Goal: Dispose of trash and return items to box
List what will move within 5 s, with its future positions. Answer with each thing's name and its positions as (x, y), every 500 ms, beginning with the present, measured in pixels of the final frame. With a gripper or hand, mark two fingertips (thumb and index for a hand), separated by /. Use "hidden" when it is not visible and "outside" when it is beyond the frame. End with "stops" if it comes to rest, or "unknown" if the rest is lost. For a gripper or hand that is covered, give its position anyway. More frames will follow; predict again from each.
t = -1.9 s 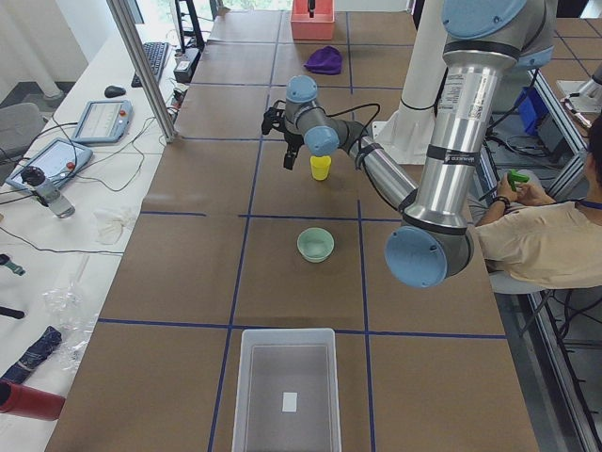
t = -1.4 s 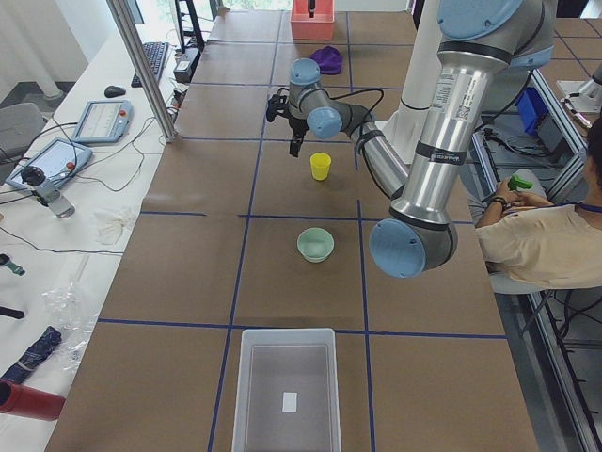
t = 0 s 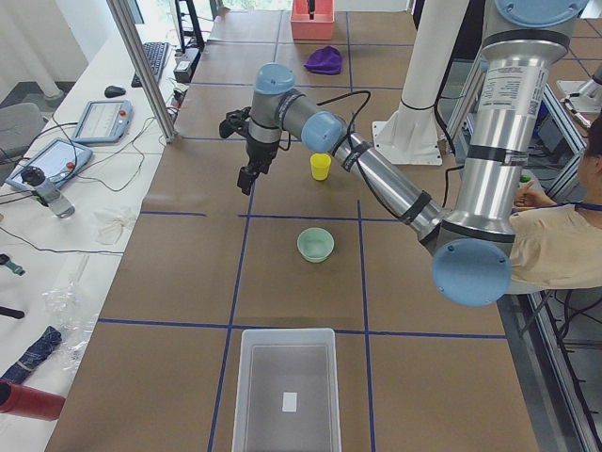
hand on the left: outside outside (508, 183)/(499, 171) (507, 183)/(499, 172) (506, 184)/(498, 174) (505, 185)/(498, 176) (505, 186)/(497, 176) (507, 187)/(499, 177) (509, 188)/(501, 178) (520, 190)/(516, 179) (529, 191)/(528, 180)
robot's left gripper: (248, 192)/(264, 174) (243, 261)/(263, 237) (249, 286)/(267, 256) (250, 259)/(266, 231) (275, 204)/(284, 179) (306, 175)/(309, 154) (315, 175)/(315, 156) (318, 179)/(318, 160) (320, 182)/(321, 164) (321, 183)/(322, 166) (321, 177)/(322, 171)
robot's right gripper: (313, 21)/(311, 16) (307, 19)/(304, 13) (296, 15)/(295, 7) stops

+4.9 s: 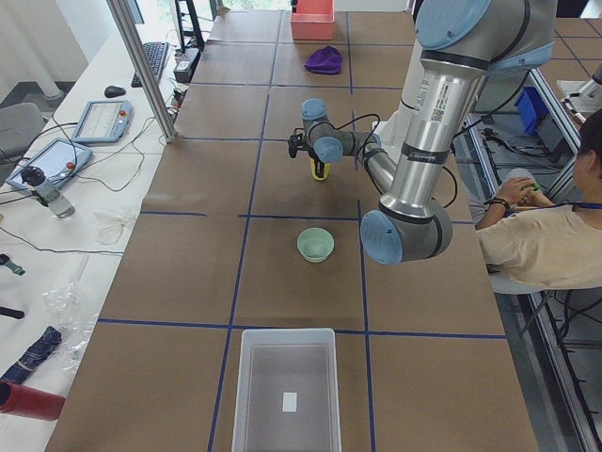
yellow cup: (321, 167) (306, 172) (293, 183) (293, 253) (294, 324) (294, 369) hidden hidden (299, 376) stops
hand on the left: (529, 191)/(528, 180) outside outside outside outside (526, 187)/(518, 171) (525, 186)/(518, 171) (523, 186)/(517, 171) (521, 187)/(515, 172) (518, 188)/(511, 175) (515, 189)/(508, 178)
robot's left gripper: (321, 178)/(322, 171) (312, 164)/(312, 163) (287, 193)/(288, 192) (274, 266)/(275, 265) (266, 347)/(267, 346) (291, 383)/(292, 382) (298, 389)/(298, 388) (295, 391)/(299, 382) (272, 369)/(284, 343) (261, 320)/(271, 294) (262, 304)/(272, 277)
robot's right gripper: (295, 14)/(294, 7) (295, 14)/(294, 7) (295, 14)/(294, 7) (295, 14)/(294, 7) (295, 14)/(294, 8) (295, 15)/(294, 8) (295, 15)/(294, 8) (296, 15)/(294, 8) (297, 18)/(295, 12) (313, 35)/(312, 29) (323, 50)/(323, 43)

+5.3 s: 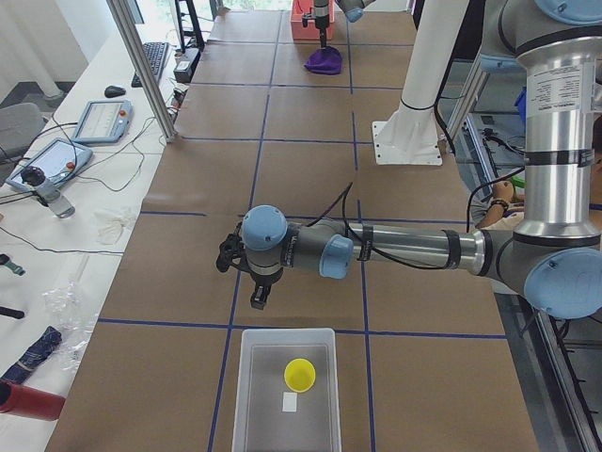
purple cloth: (324, 61) (324, 61) (316, 49) (309, 36) (303, 23) (306, 17) (310, 11) (313, 11) (313, 17) stops
robot's left gripper: (262, 302)/(272, 275) (262, 301)/(272, 274) (271, 278)/(279, 252) (280, 266)/(286, 241) (282, 263)/(288, 239) (282, 263)/(288, 239) (283, 262)/(289, 239) (292, 263)/(298, 240) (310, 265)/(317, 243) (318, 273)/(324, 253) (319, 260)/(320, 257)
robot's right gripper: (325, 55)/(324, 47) (326, 58)/(326, 52) (323, 53)/(323, 52) (311, 25)/(311, 25) outside outside outside outside outside stops

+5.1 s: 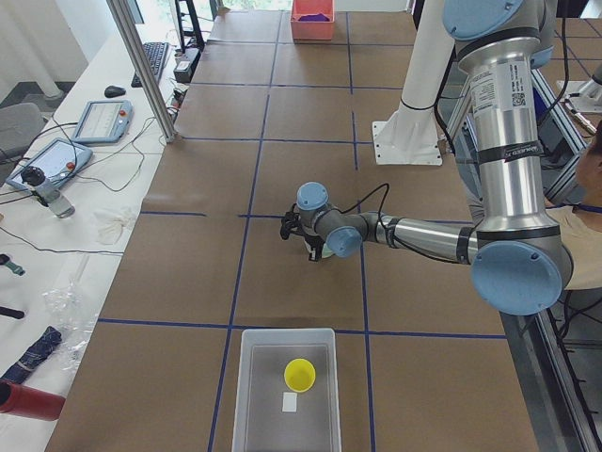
pale green bowl: (318, 243) (304, 280) (290, 316) (287, 382) (287, 423) (286, 426) stops
hand on the left: outside outside (527, 172)/(530, 162) (530, 171)/(533, 160) (533, 168)/(537, 157) (536, 166)/(540, 153) (539, 164)/(544, 150) outside outside outside (514, 165)/(515, 153)
hand on the right: outside outside (527, 186)/(519, 193) outside outside outside (528, 187)/(519, 196) outside outside outside (509, 200)/(500, 203)
robot's left gripper: (319, 257)/(319, 255) (304, 245)/(304, 244) (274, 324)/(275, 323) (263, 422)/(264, 420) (276, 446)/(276, 445) (277, 447)/(285, 426) (254, 388)/(264, 347) (261, 310)/(271, 276) (274, 285)/(281, 254) (268, 275)/(277, 245) (256, 276)/(269, 246)
robot's right gripper: outside outside outside (304, 1)/outside (304, 2)/outside (304, 3)/outside (300, 2)/outside (294, 5)/outside (292, 9)/(291, 3) stops

